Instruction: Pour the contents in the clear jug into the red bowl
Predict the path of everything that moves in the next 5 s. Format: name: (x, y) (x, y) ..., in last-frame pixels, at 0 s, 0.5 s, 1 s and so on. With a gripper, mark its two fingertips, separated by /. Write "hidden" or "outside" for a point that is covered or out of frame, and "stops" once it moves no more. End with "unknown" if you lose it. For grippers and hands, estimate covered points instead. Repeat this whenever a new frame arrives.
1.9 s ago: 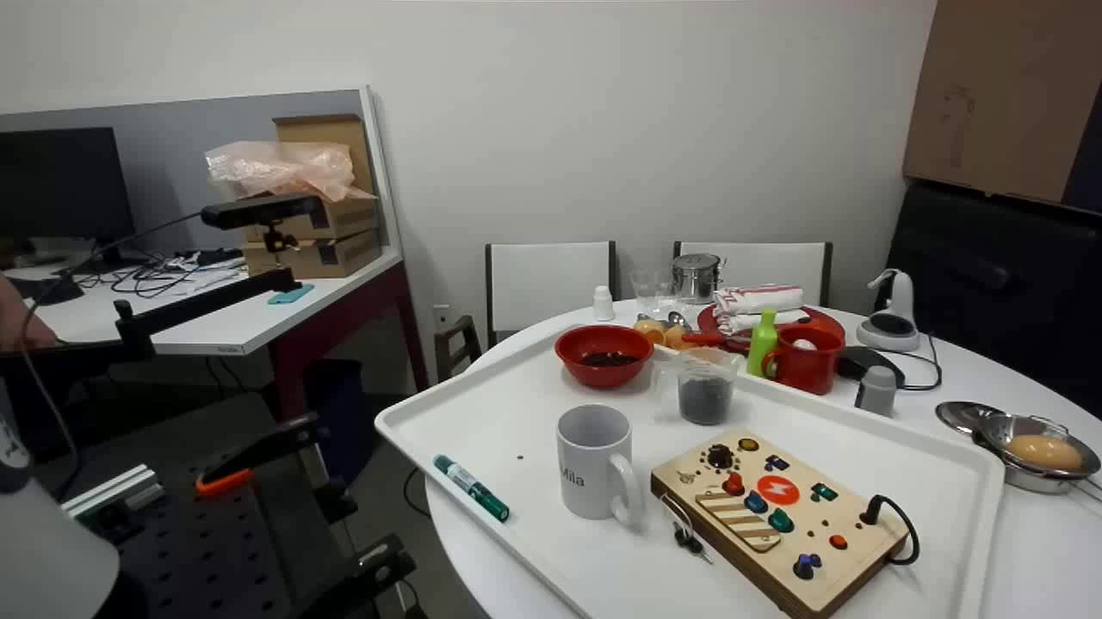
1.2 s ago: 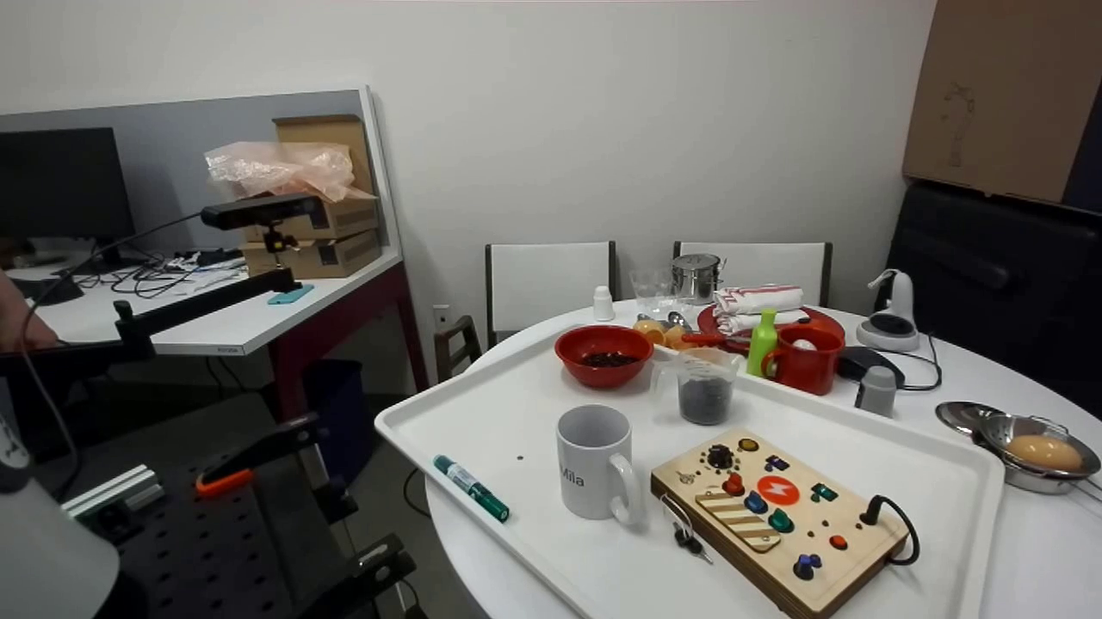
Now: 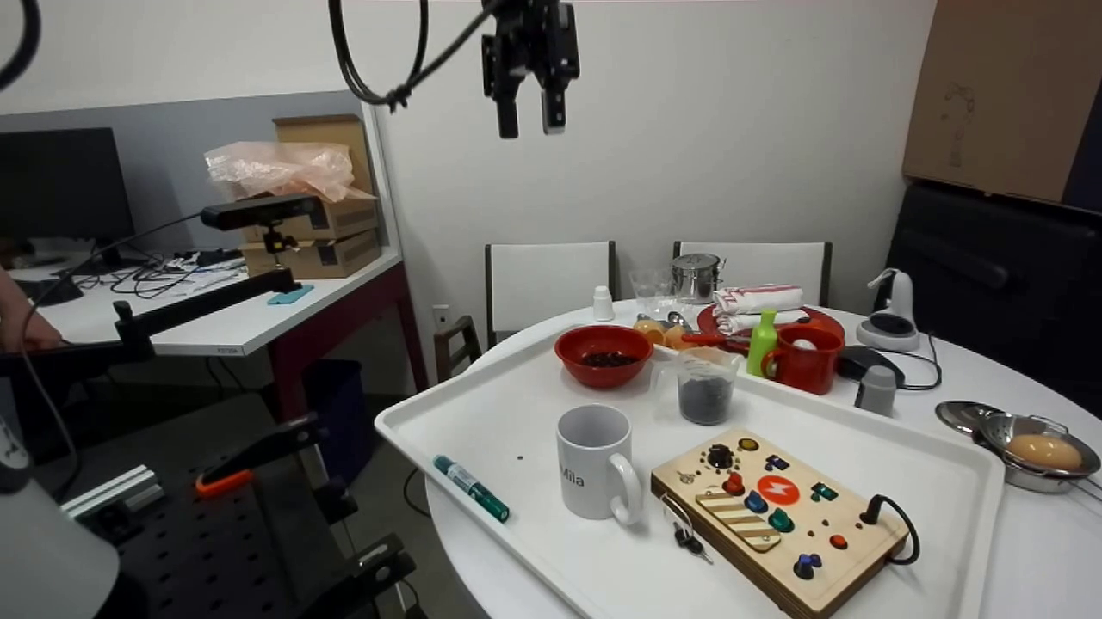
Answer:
gripper: (558, 134)/(515, 139) (601, 210)/(562, 206) (605, 210)/(566, 206) (627, 273)/(598, 264) (647, 329)/(628, 311) (665, 363)/(639, 337) (667, 365)/(641, 340) (667, 367)/(642, 342) (670, 384)/(645, 359) (681, 390)/(656, 364) (683, 386)/(663, 364)

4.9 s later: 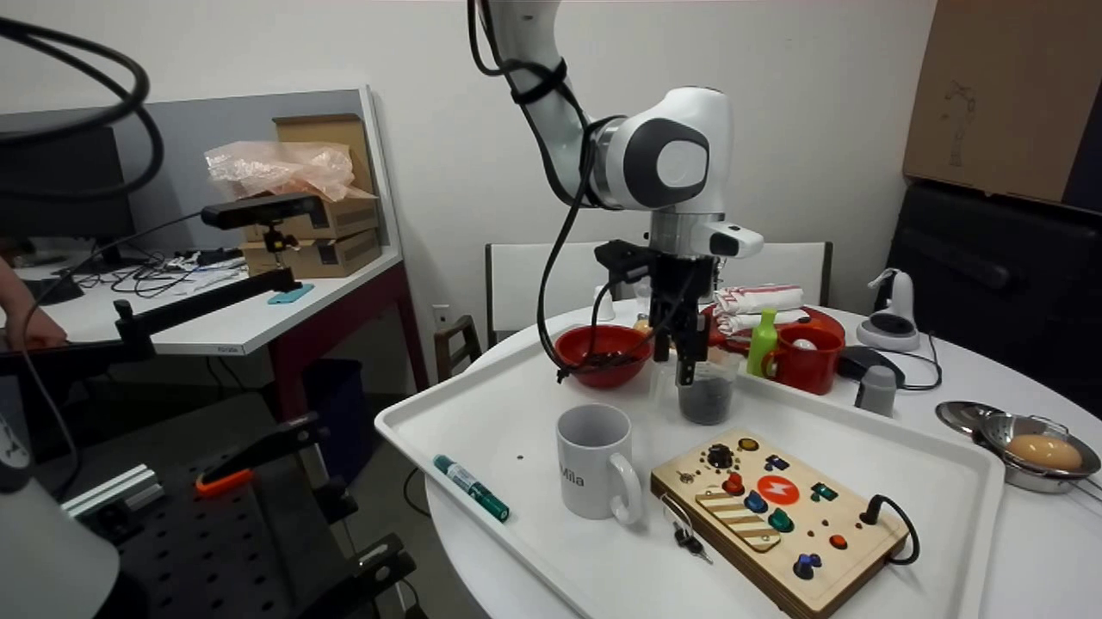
clear plastic jug: (703, 387) (706, 387) (708, 389) (694, 366) (680, 343) (667, 322) (670, 320) (660, 307) (632, 296) stops
dark beans: (704, 401) (706, 401) (708, 402) (694, 381) (681, 359) (668, 339) (672, 337) (666, 323) (639, 312) stops
gripper: (684, 386)/(661, 362) (678, 384)/(670, 374) (678, 383)/(671, 376) (686, 362)/(678, 355) (683, 328)/(670, 325) (657, 319)/(639, 319) (660, 321)/(642, 322) (666, 294)/(647, 299) (641, 279)/(622, 287) (650, 280)/(632, 288) (645, 272)/(628, 280)

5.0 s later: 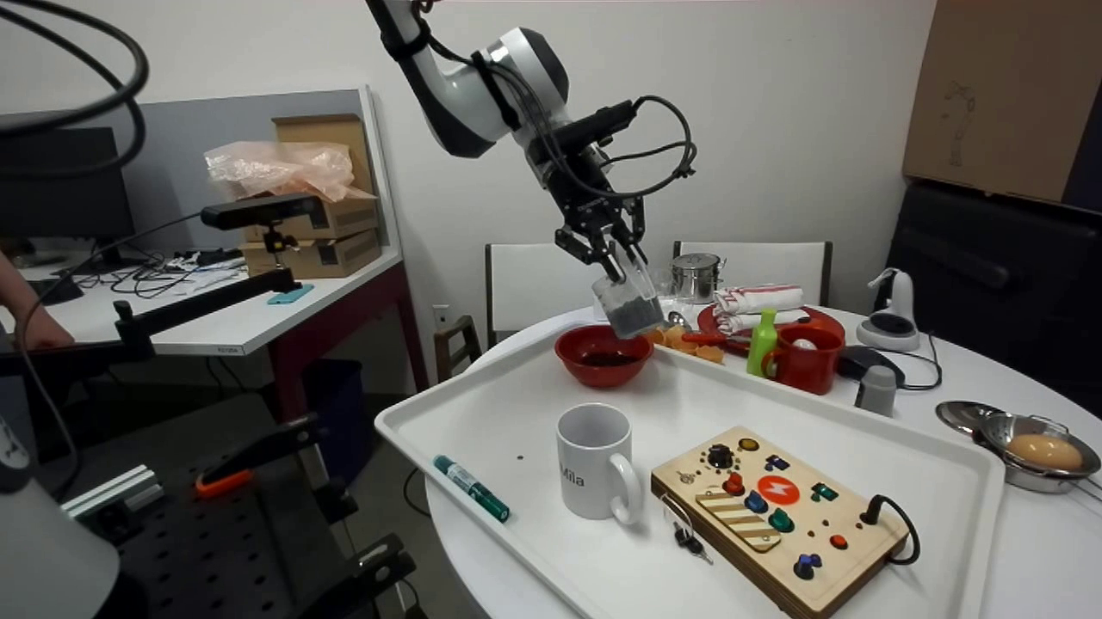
clear plastic jug: (628, 299) (609, 277) (617, 291) (623, 293) (623, 272) (628, 268) (639, 261) (647, 244) (660, 238) (673, 237) (667, 227)
dark beans: (635, 316) (619, 292) (626, 307) (632, 307) (634, 283) (637, 279) (645, 273) (646, 263) (631, 305) (610, 354) (607, 356)
gripper: (645, 272)/(628, 280) (622, 240)/(608, 248) (620, 262)/(607, 270) (633, 253)/(620, 261) (622, 225)/(612, 233) (623, 233)/(612, 241) (630, 222)/(620, 231) (630, 204)/(622, 212) (643, 199)/(638, 208) (649, 201)/(645, 210) (640, 193)/(637, 204)

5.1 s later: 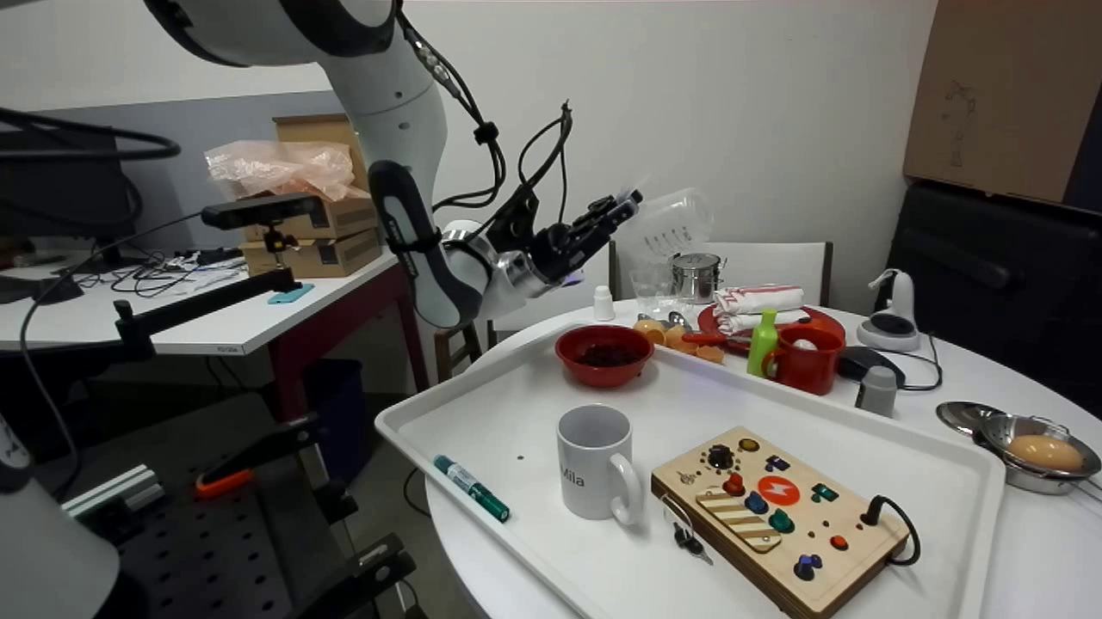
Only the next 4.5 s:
clear plastic jug: (666, 225) (663, 226) (733, 239) (736, 283) (715, 315) (682, 342) (649, 368) stops
gripper: (638, 191)/(635, 202) (635, 191)/(632, 203) (720, 200)/(714, 214) (756, 228)/(746, 243) (742, 287)/(729, 301) (702, 309)/(688, 321) (674, 359)/(657, 365) (677, 353)/(649, 358) (703, 332)/(647, 346) (703, 278)/(648, 294)

